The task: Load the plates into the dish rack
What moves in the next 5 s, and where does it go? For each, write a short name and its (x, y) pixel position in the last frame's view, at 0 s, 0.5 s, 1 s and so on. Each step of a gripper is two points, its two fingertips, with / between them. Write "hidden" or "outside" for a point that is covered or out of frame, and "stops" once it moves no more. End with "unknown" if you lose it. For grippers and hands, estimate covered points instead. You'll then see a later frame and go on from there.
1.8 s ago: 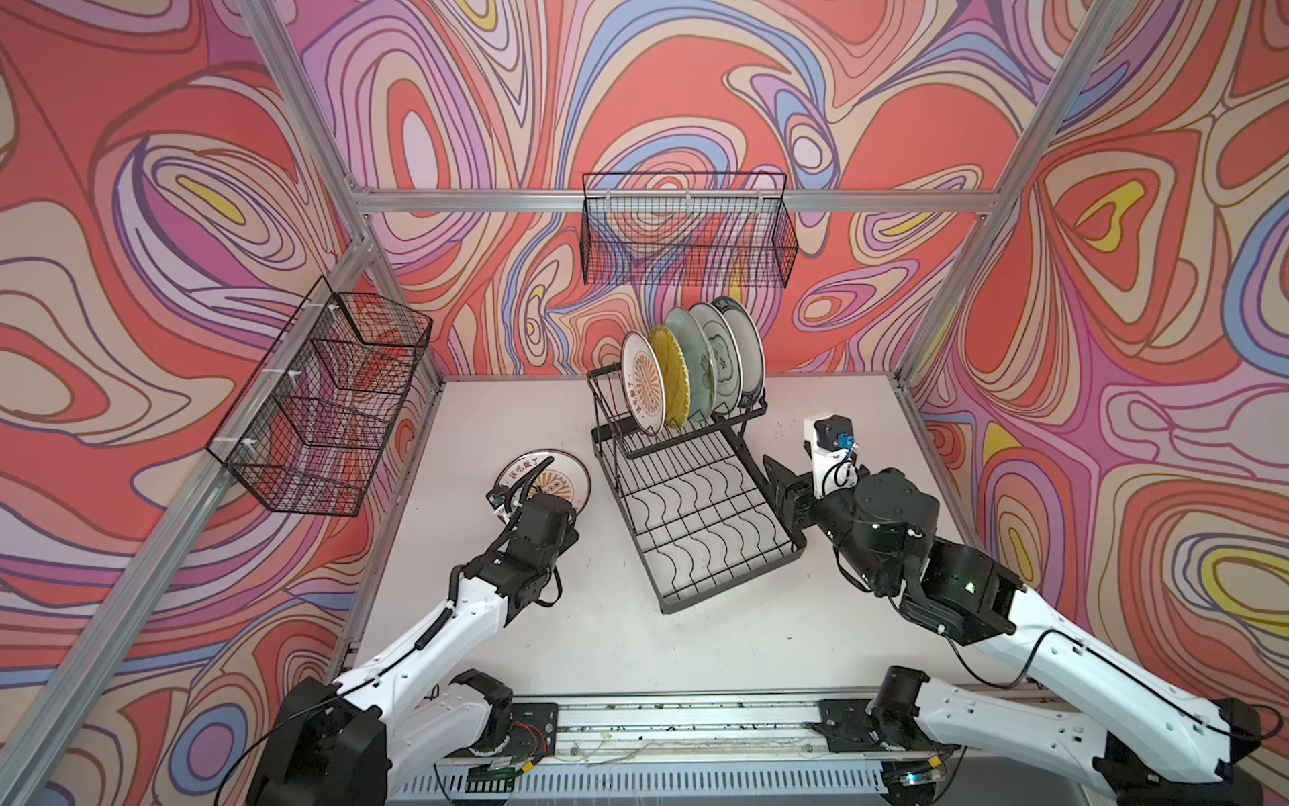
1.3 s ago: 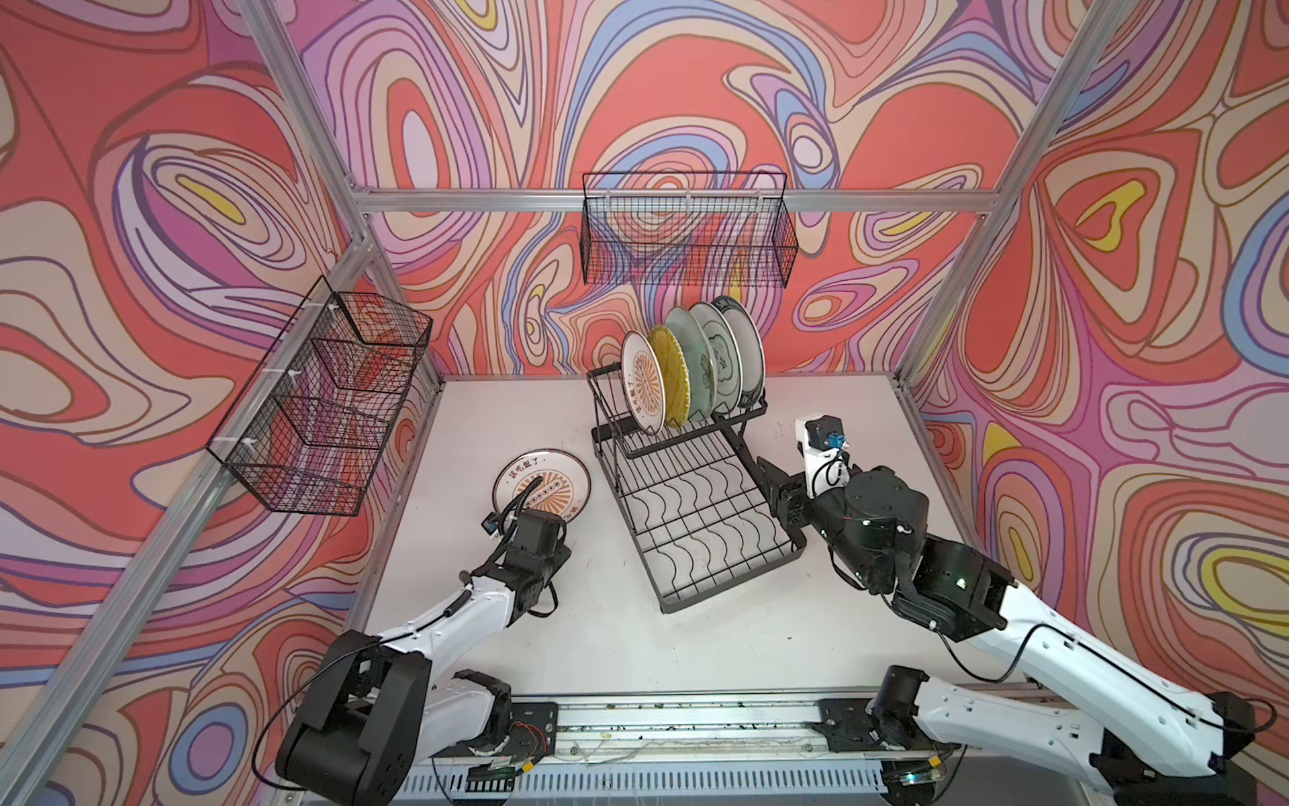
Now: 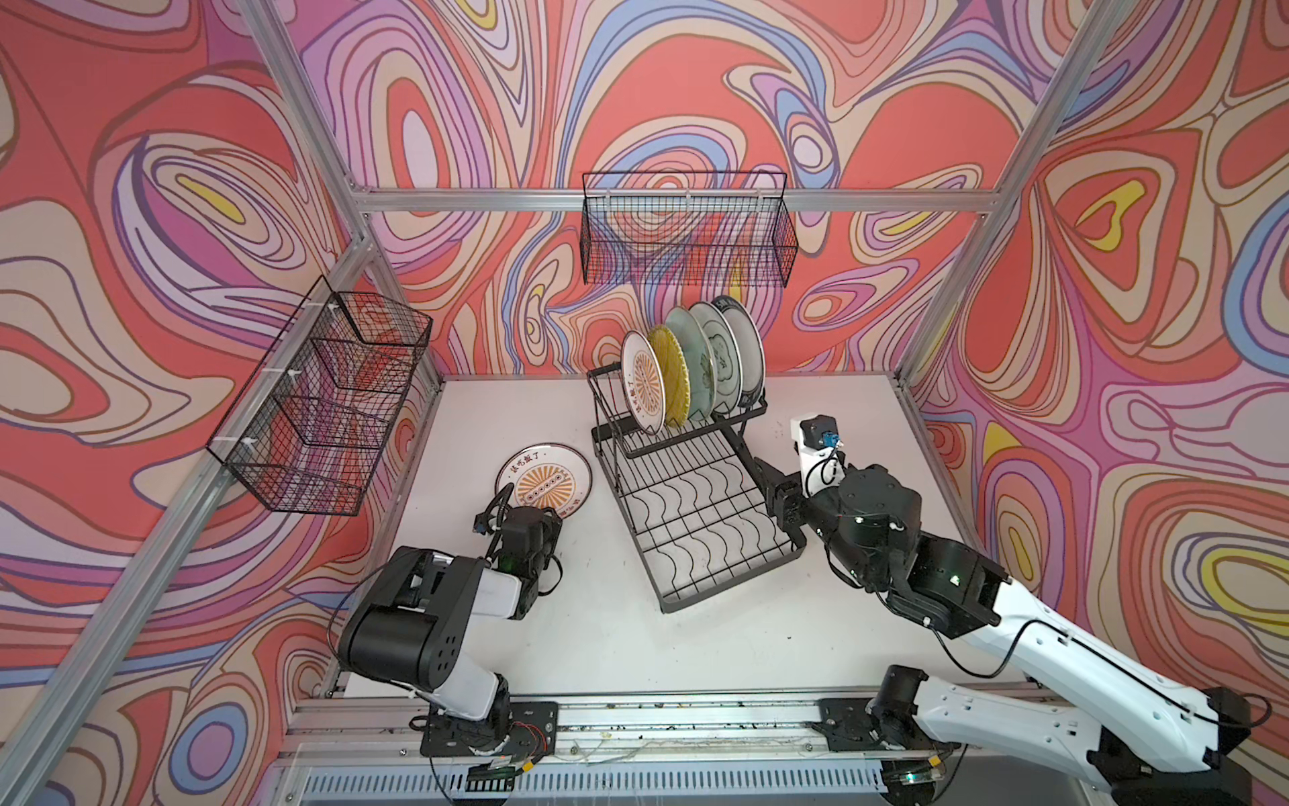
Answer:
white plate with orange sunburst: (544, 484) (550, 480) (539, 495) (536, 504) (536, 512) (547, 528) (579, 552) (621, 550) (656, 544) (665, 528) (669, 519)
robot's left gripper: (548, 526)/(553, 511) (550, 520)/(550, 519) (542, 533)/(542, 532) (508, 542)/(509, 541) (515, 564)/(515, 563) (523, 575)/(524, 574) (547, 592)/(548, 591) (577, 580)/(577, 579) (614, 567)/(615, 566) (624, 555)/(625, 554) (629, 548)/(630, 547)
robot's right gripper: (756, 460)/(793, 447) (757, 460)/(793, 447) (757, 460)/(794, 447) (755, 460)/(792, 447) (750, 461)/(786, 448) (746, 463)/(782, 451) (745, 461)/(779, 450) (731, 464)/(760, 455) (706, 506)/(728, 501) (706, 520)/(720, 518) (710, 515)/(713, 515)

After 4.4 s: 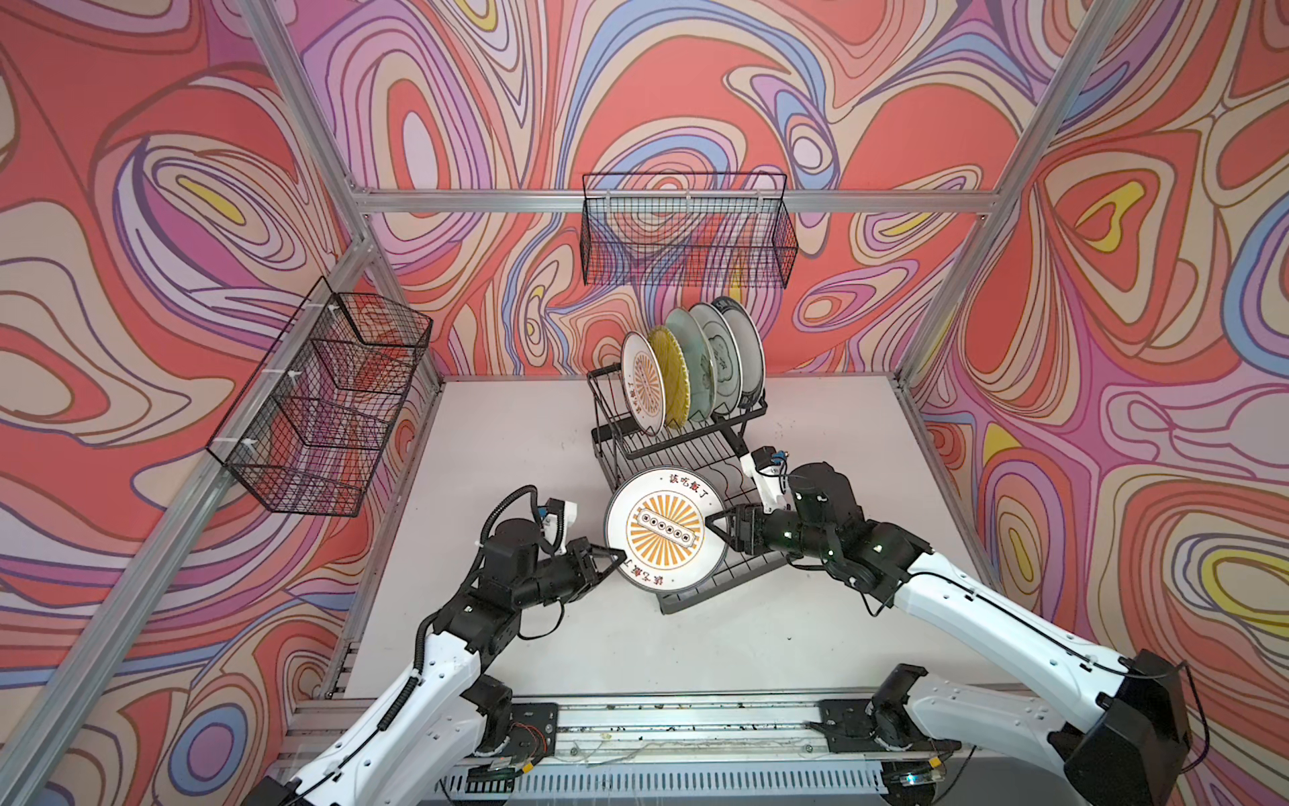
white plate with orange sunburst: (665, 530) (669, 520) (669, 518) (687, 518) (683, 484) (669, 399) (648, 347) (630, 334) (616, 347) (612, 359) (610, 366)
robot's left gripper: (623, 557)/(624, 556) (628, 549)/(629, 548) (629, 548)/(629, 548) (615, 536)/(627, 532) (571, 544)/(590, 540) (561, 546)/(581, 542) (557, 548)/(577, 544) (555, 549)/(575, 545) (552, 555)/(572, 550) (558, 563)/(577, 558) (559, 563)/(578, 559)
robot's right gripper: (707, 520)/(724, 518) (711, 514)/(715, 514) (710, 513)/(710, 513) (728, 508)/(728, 508) (729, 468)/(729, 468) (716, 391)/(716, 391) (696, 349)/(696, 349) (670, 344)/(671, 344) (653, 360)/(654, 360) (644, 372)/(645, 372) (643, 377)/(644, 377)

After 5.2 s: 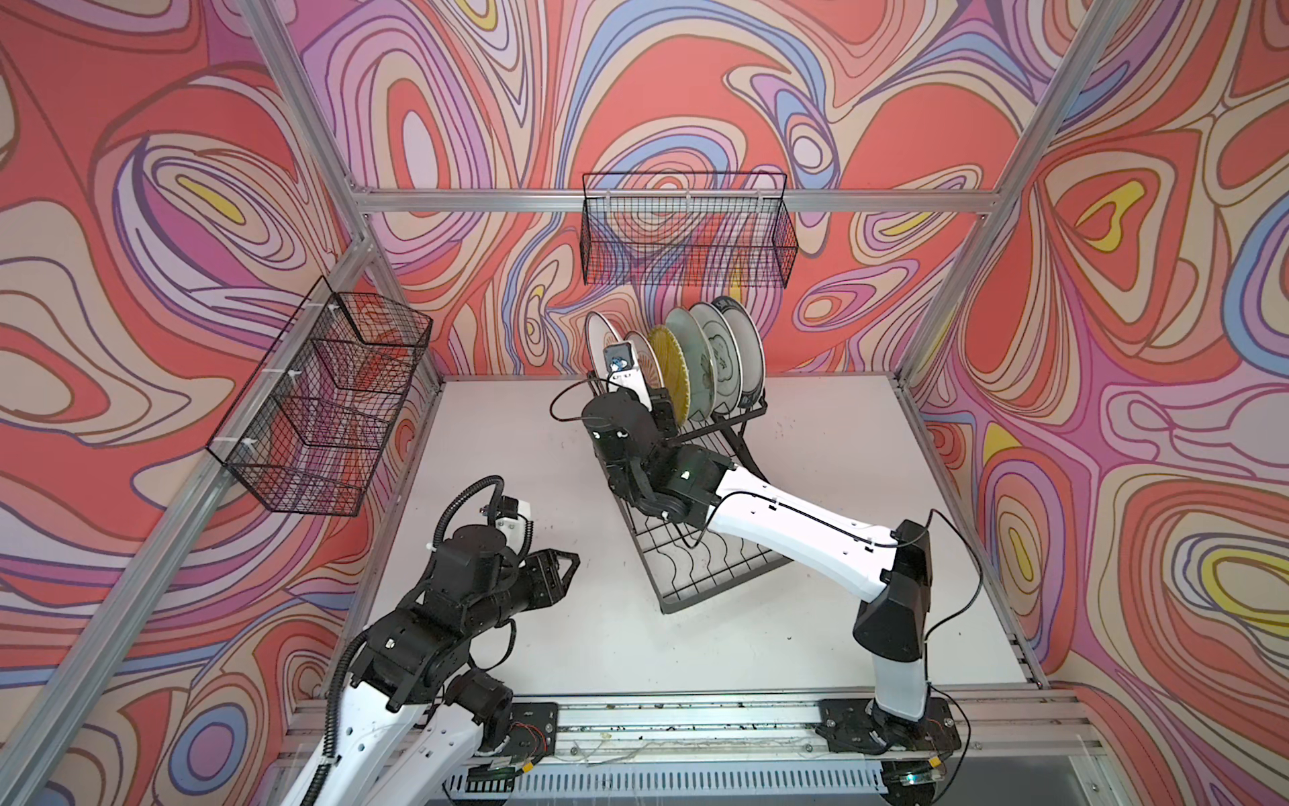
robot's left gripper: (560, 563)/(578, 559) (560, 563)/(579, 559) (560, 563)/(579, 559) (560, 564)/(579, 559) (557, 564)/(579, 558) (547, 559)/(575, 551) (537, 522)/(583, 513) (519, 498)/(568, 481) (505, 521)/(558, 506) (472, 498)/(526, 481) (464, 503)/(516, 489)
robot's right gripper: (640, 379)/(640, 378) (640, 385)/(641, 385) (637, 390)/(637, 390) (637, 396)/(638, 396) (623, 392)/(645, 389) (630, 360)/(659, 354) (806, 377)/(841, 378) (836, 416)/(888, 427) (855, 427)/(907, 447) (868, 435)/(918, 458) (887, 450)/(935, 476)

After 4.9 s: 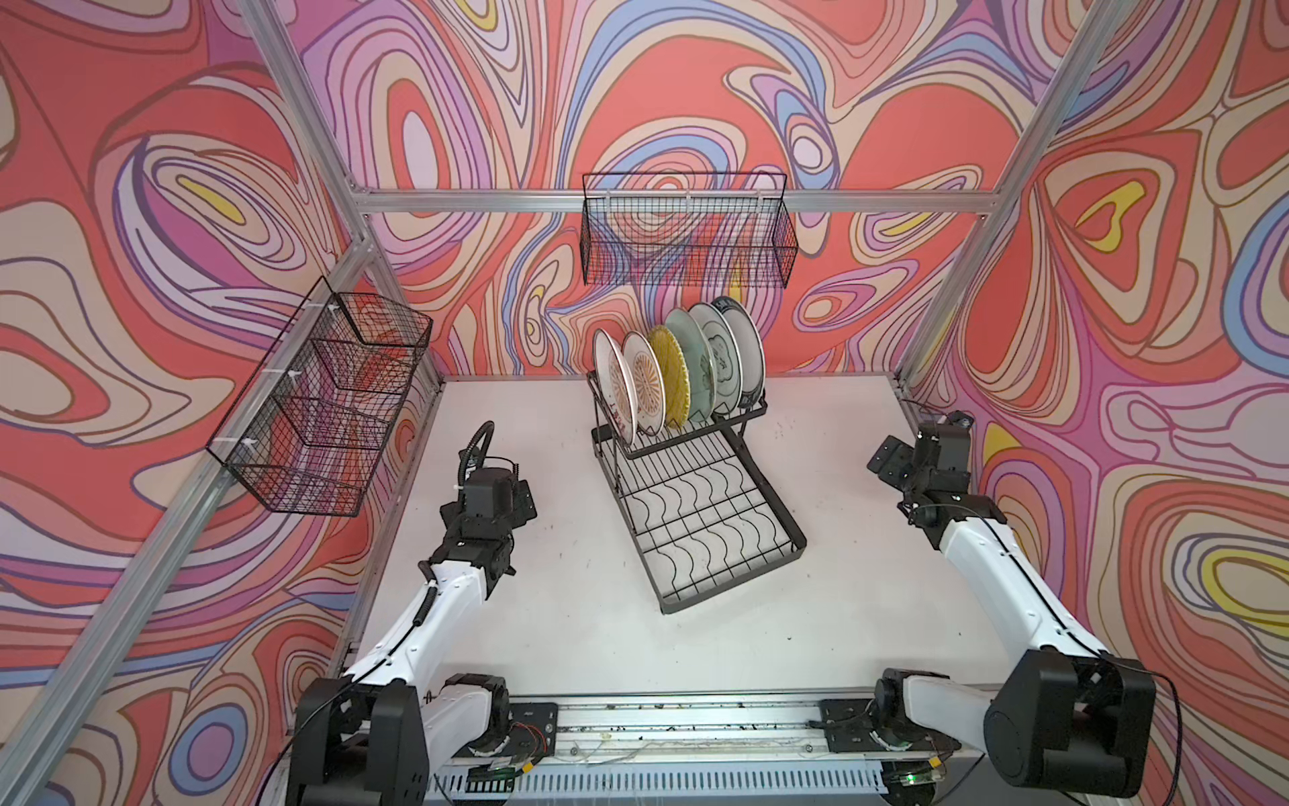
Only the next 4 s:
robot's left gripper: (463, 503)/(514, 488) (477, 494)/(526, 486) (498, 492)/(543, 491) stops
robot's right gripper: (886, 449)/(934, 476) (882, 450)/(929, 474) (874, 467)/(920, 491) (868, 470)/(913, 491) (857, 468)/(900, 485) (808, 472)/(850, 473) stops

